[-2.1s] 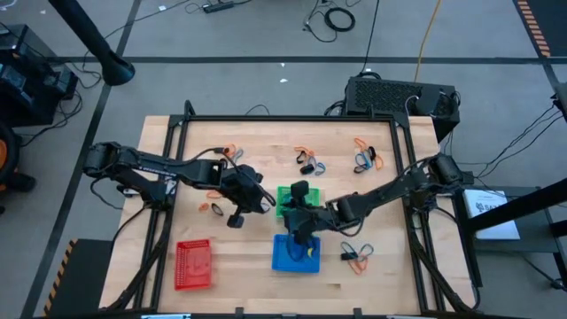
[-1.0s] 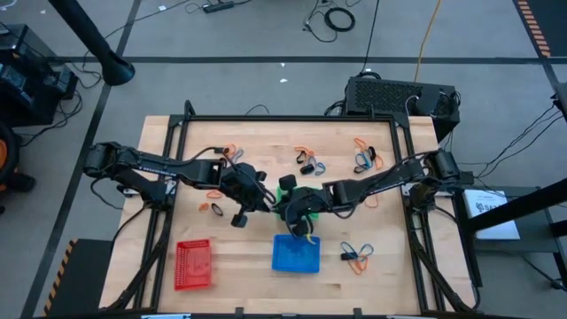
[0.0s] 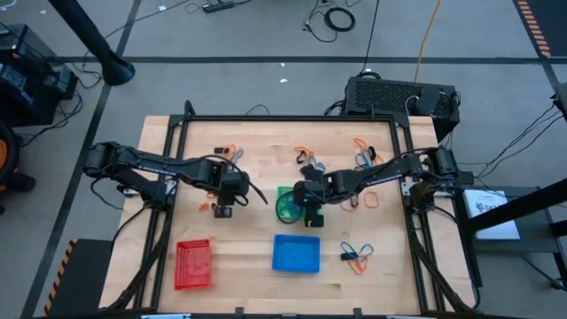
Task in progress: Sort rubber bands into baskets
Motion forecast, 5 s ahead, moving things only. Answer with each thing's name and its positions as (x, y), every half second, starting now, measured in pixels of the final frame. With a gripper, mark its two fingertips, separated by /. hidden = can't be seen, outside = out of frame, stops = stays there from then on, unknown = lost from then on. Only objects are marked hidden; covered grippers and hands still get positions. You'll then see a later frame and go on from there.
robot's left gripper: (233, 190)/(233, 198) (225, 184)/(225, 192) (229, 174)/(230, 183) stops
robot's right gripper: (303, 201)/(303, 201) (306, 202)/(306, 200) (304, 193)/(305, 187) (322, 213)/(323, 205) (339, 252)/(340, 243) (342, 248)/(347, 242) (340, 253)/(345, 246) (343, 251)/(345, 248) (338, 246)/(338, 246) (315, 218)/(315, 218) (297, 205)/(297, 204)

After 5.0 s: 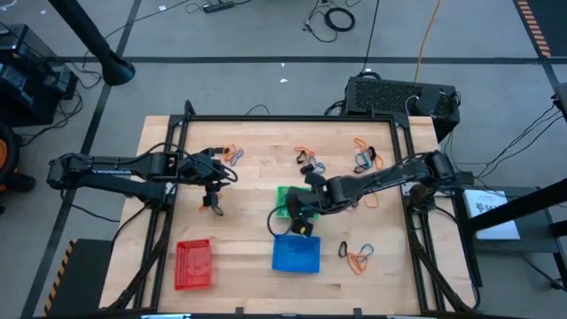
robot's left gripper: (229, 175)/(230, 183) (229, 175)/(230, 183) (244, 173)/(245, 181) (251, 165)/(253, 173) (260, 170)/(262, 178) stops
robot's right gripper: (297, 205)/(297, 204) (300, 204)/(301, 199) (331, 183)/(333, 178) (350, 163)/(353, 160) (358, 160)/(362, 158) (360, 160)/(364, 158) (361, 159)/(361, 159) (360, 154)/(361, 154) (359, 165)/(366, 163) (360, 162)/(361, 162) (358, 152)/(359, 152)

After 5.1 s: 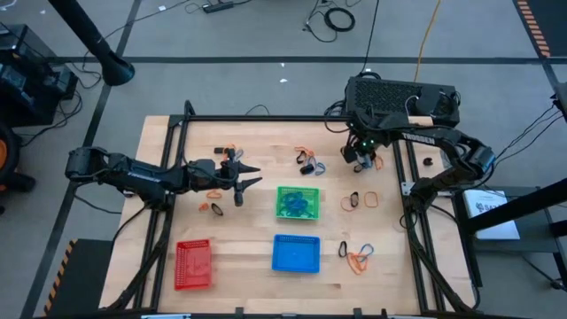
teal rubber band: (362, 160) hidden hidden hidden hidden hidden (299, 206) stops
robot's left gripper: (261, 170)/(262, 178) (261, 170)/(262, 178) (261, 170)/(262, 178) (261, 170)/(262, 178) (260, 172)/(261, 180) (252, 163)/(255, 171) (239, 153)/(243, 159) (238, 144)/(243, 149) (238, 145)/(243, 151) stops
robot's right gripper: (359, 153)/(359, 152) (353, 161)/(360, 158) (354, 163)/(356, 162) (351, 145)/(351, 145) (330, 160)/(330, 160) (305, 198)/(305, 198) (299, 205)/(299, 205) (300, 206)/(301, 200) stops

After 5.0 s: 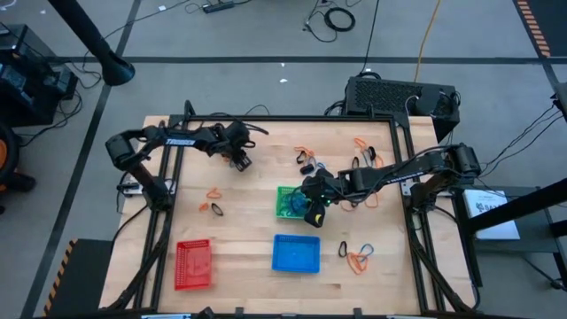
blue rubber band: hidden hidden hidden hidden (261, 180) (274, 199) (281, 201) hidden (289, 202) stops
robot's left gripper: (239, 149)/(243, 154) (235, 148)/(240, 153) (237, 152)/(239, 156) (243, 151)/(243, 151) (270, 180)/(270, 180) (275, 197)/(275, 197) (276, 194)/(276, 194) (272, 186)/(271, 195) (255, 182)/(254, 192) (254, 185)/(253, 194) (265, 212)/(260, 223)
robot's right gripper: (302, 206)/(304, 198) (302, 209)/(304, 200) (302, 210)/(304, 201) (299, 206)/(302, 197) (276, 203)/(277, 194) (275, 198)/(278, 188) (277, 194)/(277, 193) (285, 194)/(285, 194) (301, 205)/(301, 205) (307, 209)/(310, 203) (334, 186)/(338, 179)

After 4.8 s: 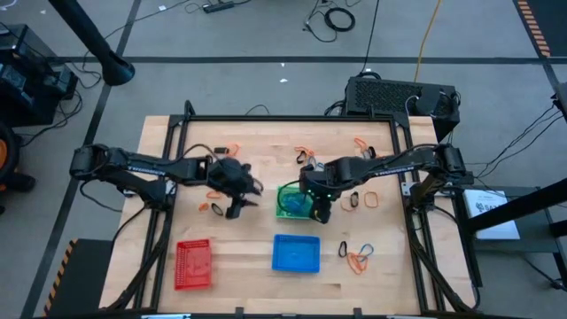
teal rubber band: (366, 251) (366, 251) hidden hidden hidden hidden hidden (310, 218) (292, 201) (296, 197) (299, 192)
robot's left gripper: (261, 197)/(259, 207) (265, 214)/(261, 224) (269, 216)/(265, 226) (271, 215)/(267, 226) (271, 216)/(266, 226) (255, 199)/(254, 210) (243, 187)/(245, 197) (245, 182)/(248, 192) stops
robot's right gripper: (319, 204)/(322, 196) (348, 196)/(352, 191) (371, 236)/(373, 230) (365, 248)/(368, 242) (366, 248)/(368, 241) (370, 249)/(371, 245) (363, 229)/(363, 229) (306, 204)/(306, 204) (300, 189)/(300, 188) (301, 194)/(303, 190) (313, 183)/(315, 173)

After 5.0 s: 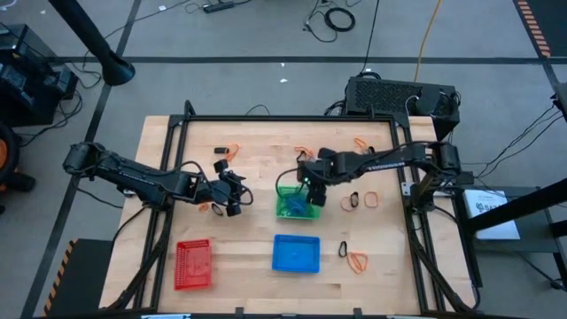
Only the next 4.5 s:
robot's left gripper: (246, 179)/(249, 189) (246, 179)/(249, 189) (246, 179)/(249, 189) (247, 179)/(250, 189) (256, 175)/(258, 186) stops
robot's right gripper: (313, 183)/(315, 173) (316, 164)/(321, 157) (319, 167)/(324, 162) (321, 166)/(322, 165) (312, 164)/(312, 164) (302, 183)/(302, 183) (301, 164)/(301, 164) (298, 185)/(298, 185) (299, 201)/(299, 201) (298, 203)/(298, 203)

